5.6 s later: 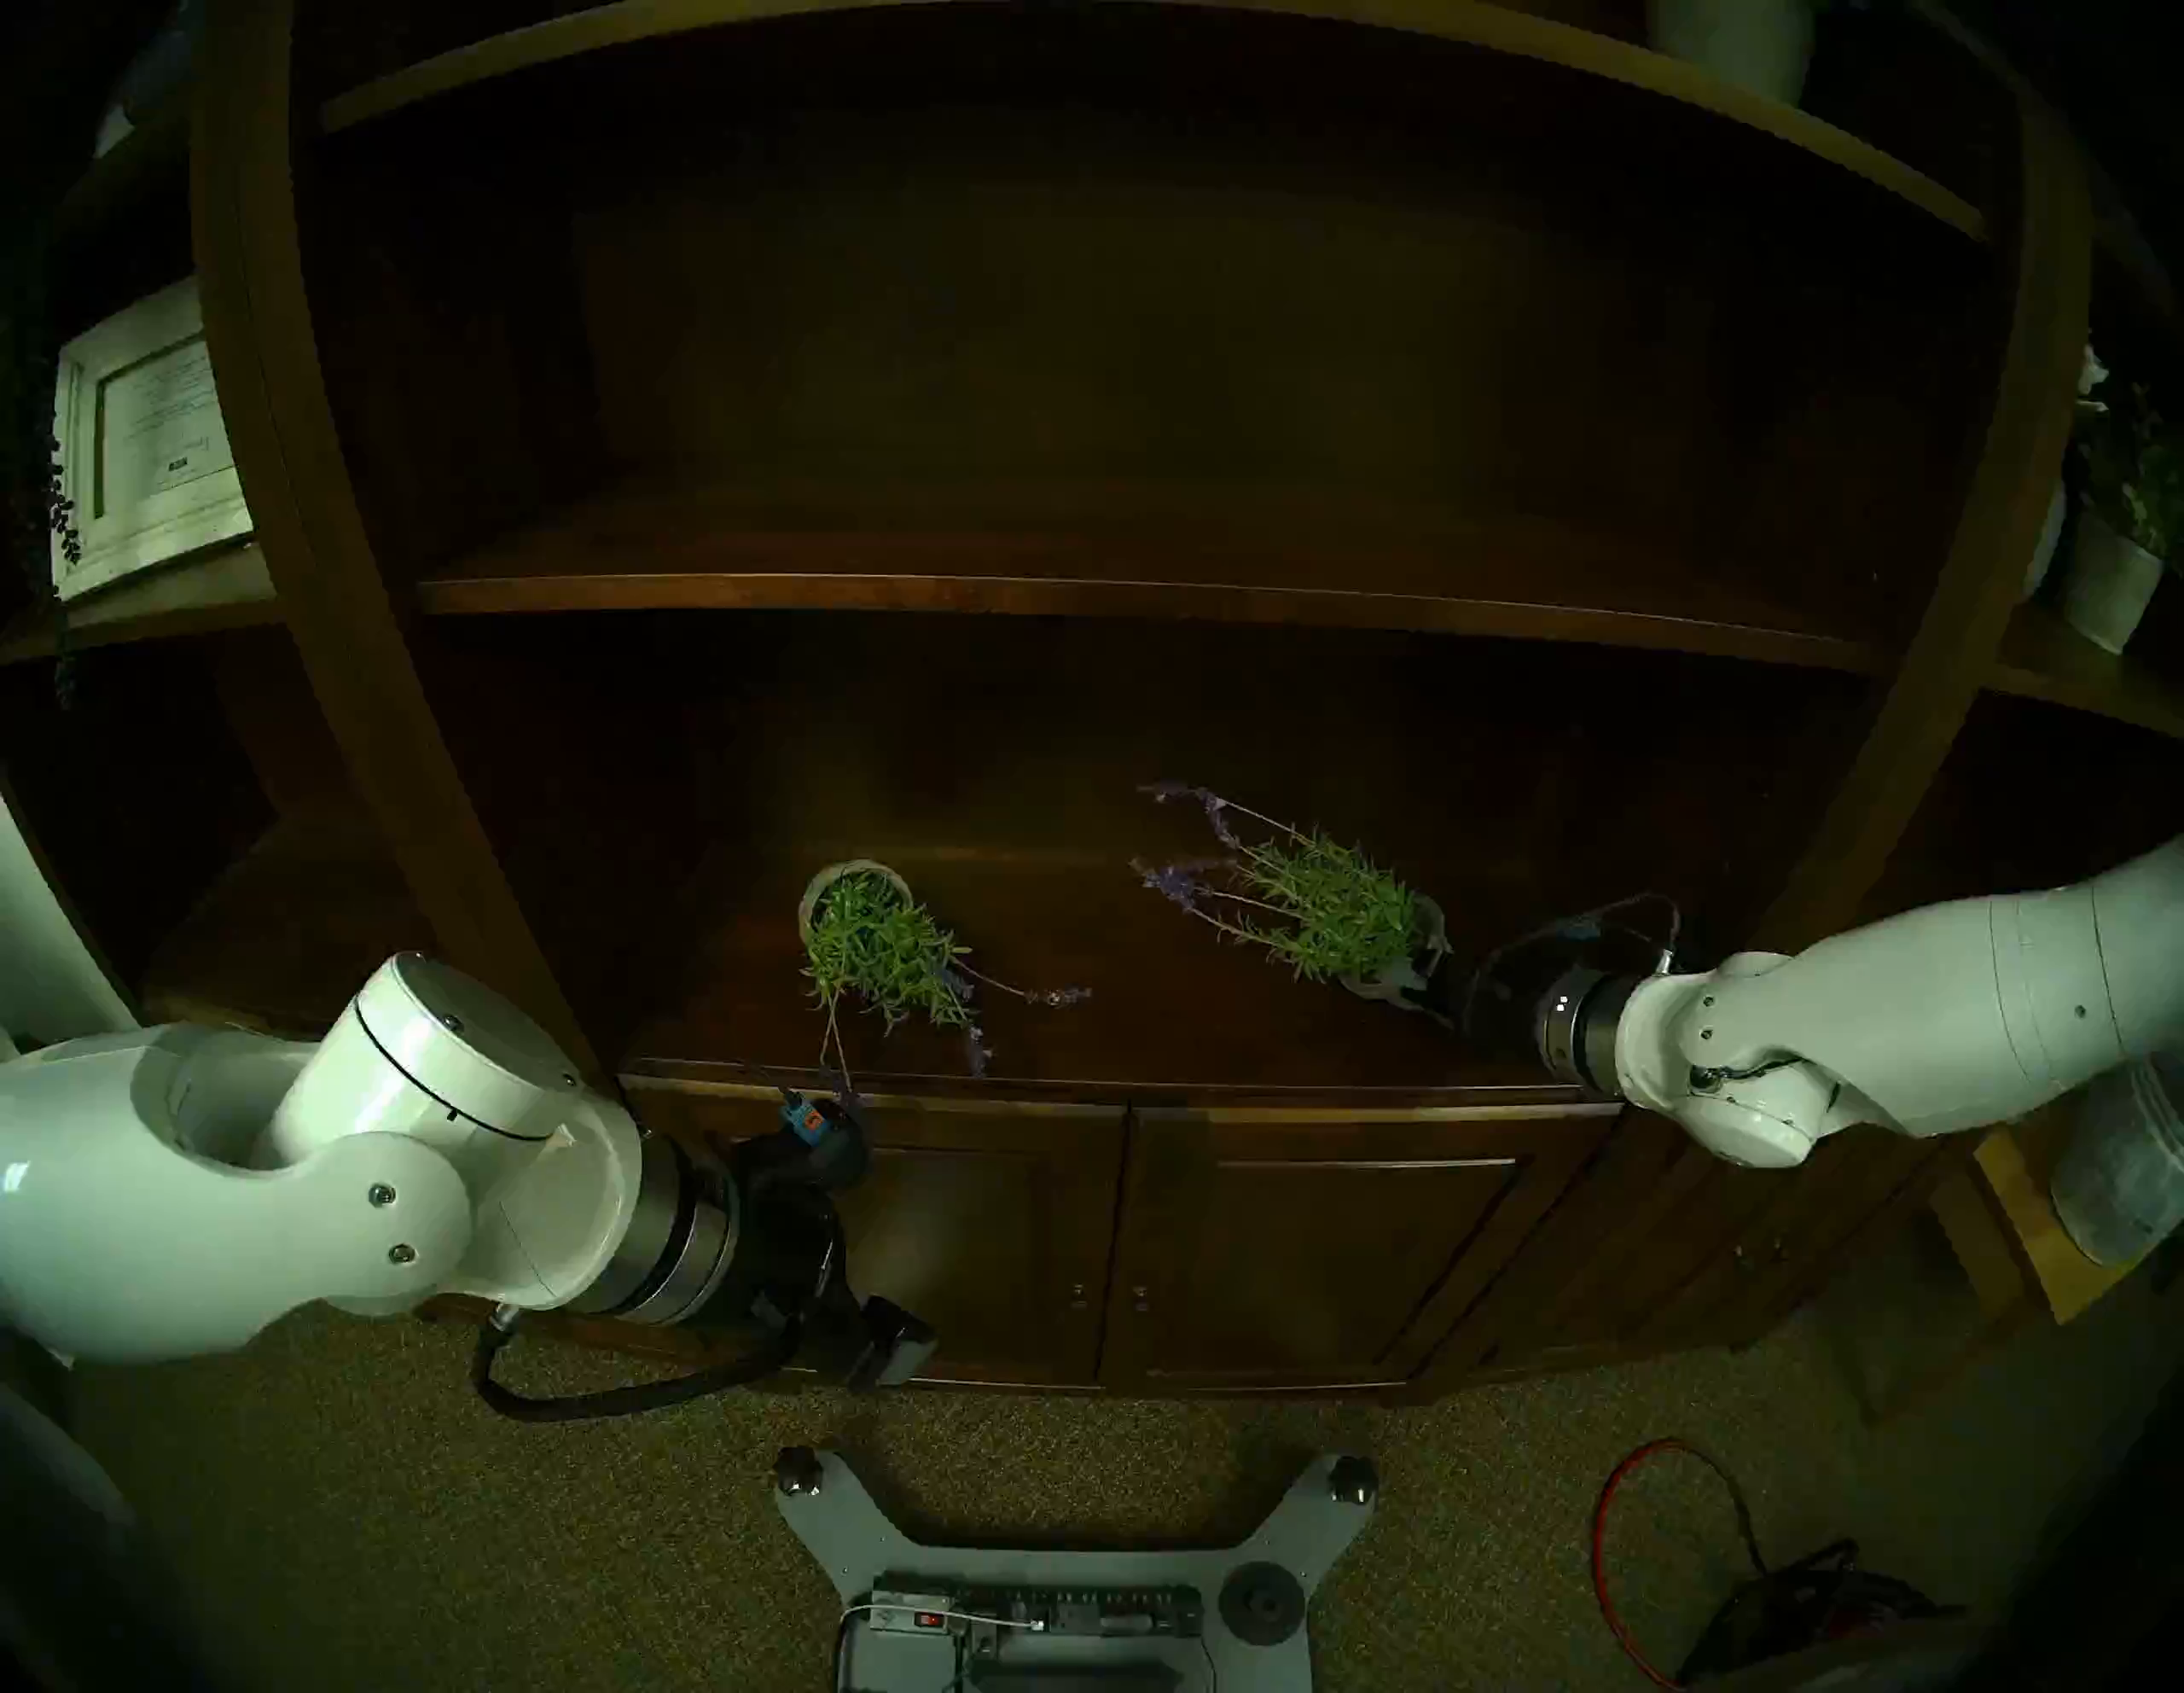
potted artificial lavender plant: (1334, 911) (1266, 891) (1198, 850) (1149, 848) (1128, 857) (1123, 850) (1132, 843) (1142, 836) stops
robot's right gripper: (1438, 1013)/(1406, 991) (1385, 983)/(1351, 964) (1319, 936)/(1284, 917) (1262, 944)/(1228, 923) (1237, 954)/(1206, 934) (1225, 948)/(1195, 925) (1230, 947)/(1200, 921) (1242, 939)/(1214, 913) stops

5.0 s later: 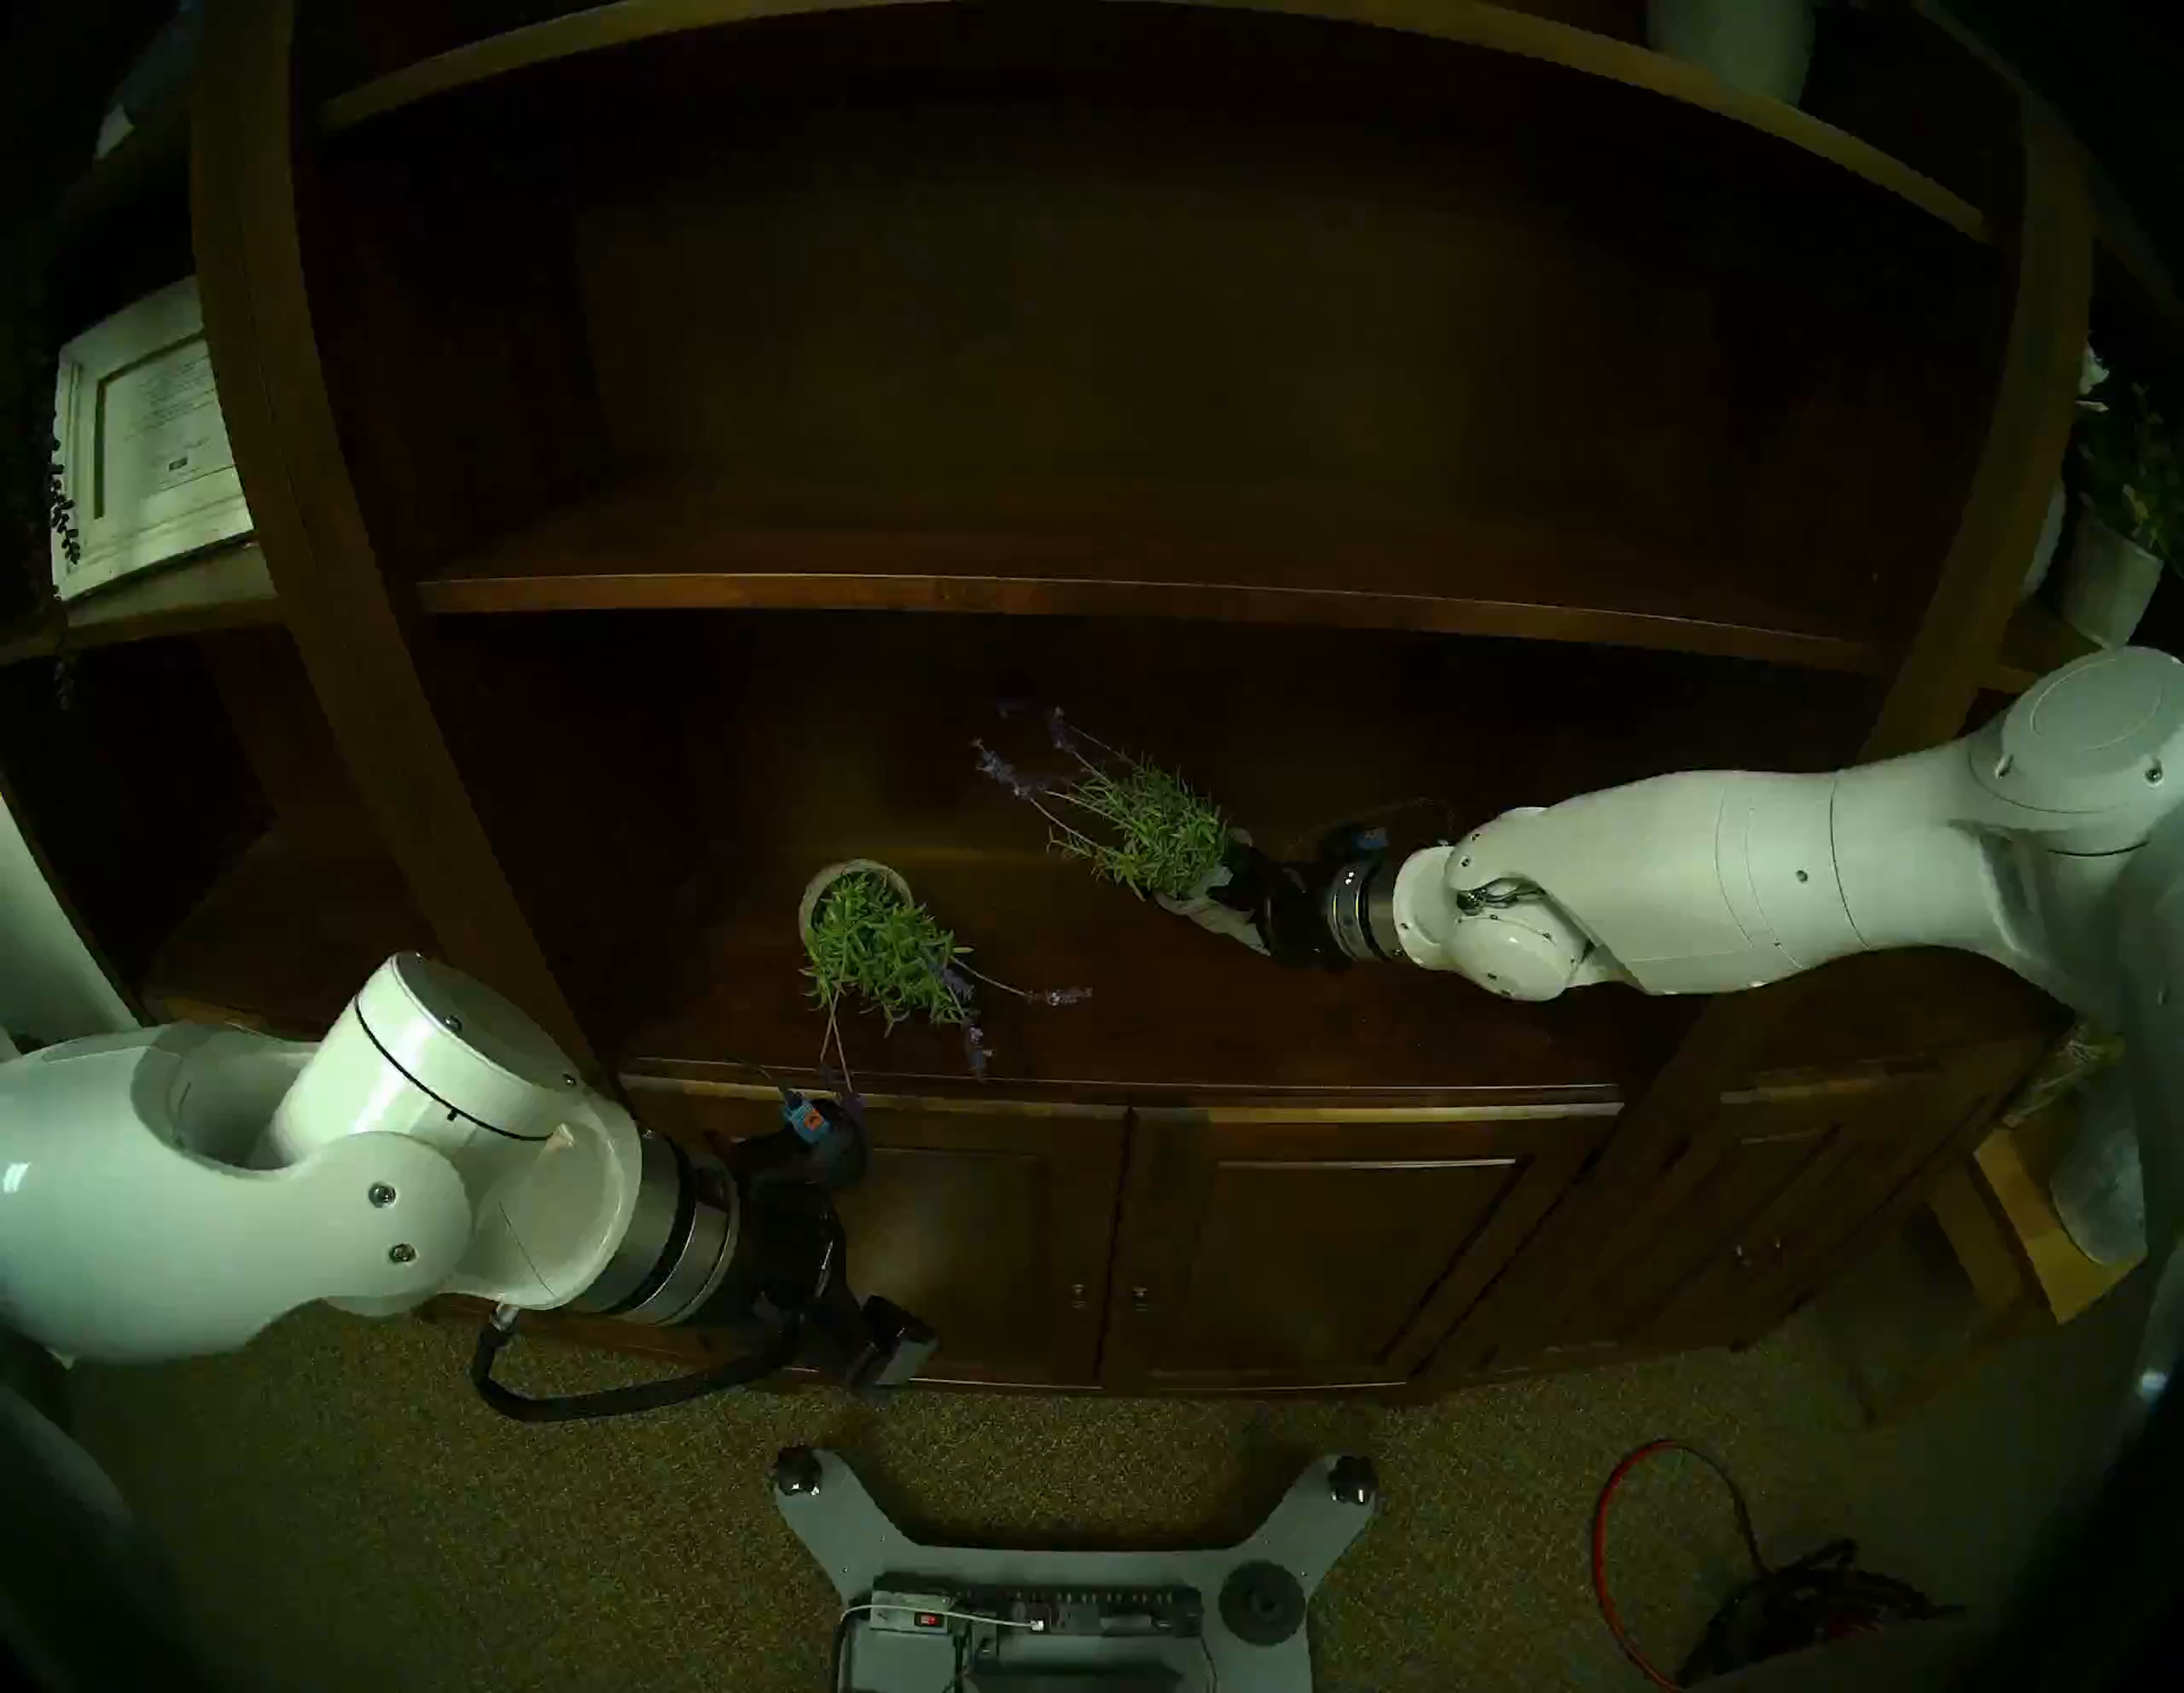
potted artificial lavender plant: (1157, 833) (1136, 908) (1181, 915) (1167, 908) (1159, 899) (1140, 895) (1126, 883) (1143, 863) (1169, 841) (1201, 827) (1215, 835)
robot's right gripper: (1252, 939)/(1218, 905) (1270, 955)/(1231, 918) (1270, 950)/(1254, 935) (1264, 955)/(1247, 942) (1253, 951)/(1238, 941) (1235, 950)/(1233, 949) (1227, 924)/(1226, 923) (1263, 898)/(1261, 897) (1270, 874)/(1269, 872) (1291, 866)/(1290, 864) (1287, 894)/(1285, 892)

